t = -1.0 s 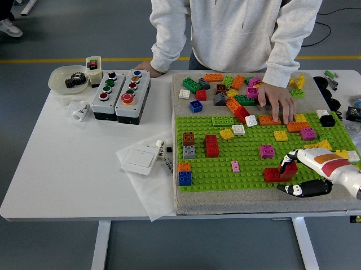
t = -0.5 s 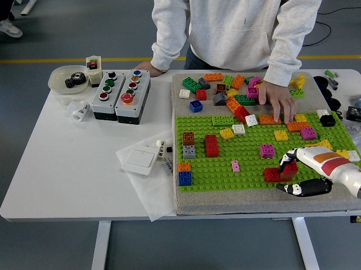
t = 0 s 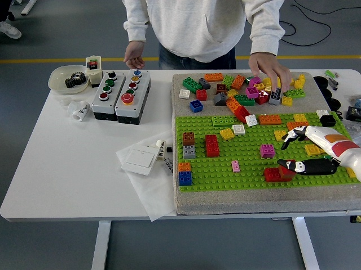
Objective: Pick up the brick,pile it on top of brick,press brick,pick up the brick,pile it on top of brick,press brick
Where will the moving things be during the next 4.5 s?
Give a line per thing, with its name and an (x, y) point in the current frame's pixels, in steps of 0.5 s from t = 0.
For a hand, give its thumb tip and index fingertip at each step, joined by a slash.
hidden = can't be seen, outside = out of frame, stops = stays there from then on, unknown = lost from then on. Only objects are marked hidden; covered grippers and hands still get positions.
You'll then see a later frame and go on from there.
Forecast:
white and black robot hand: (278, 161)/(283, 148) (336, 90)/(325, 65) (354, 76)/(349, 62) (360, 66)/(358, 60) (360, 63)/(351, 63) (360, 63)/(343, 67) (360, 64)/(341, 68) (360, 63)/(339, 69) (358, 62)/(334, 69) (356, 61)/(330, 69)
human hand on the left: (143, 61)/(135, 68) (80, 26)/(75, 30) outside outside outside outside outside outside outside outside
human hand on the right: (255, 75)/(274, 90) (169, 38)/(174, 35) outside outside outside outside outside outside outside outside

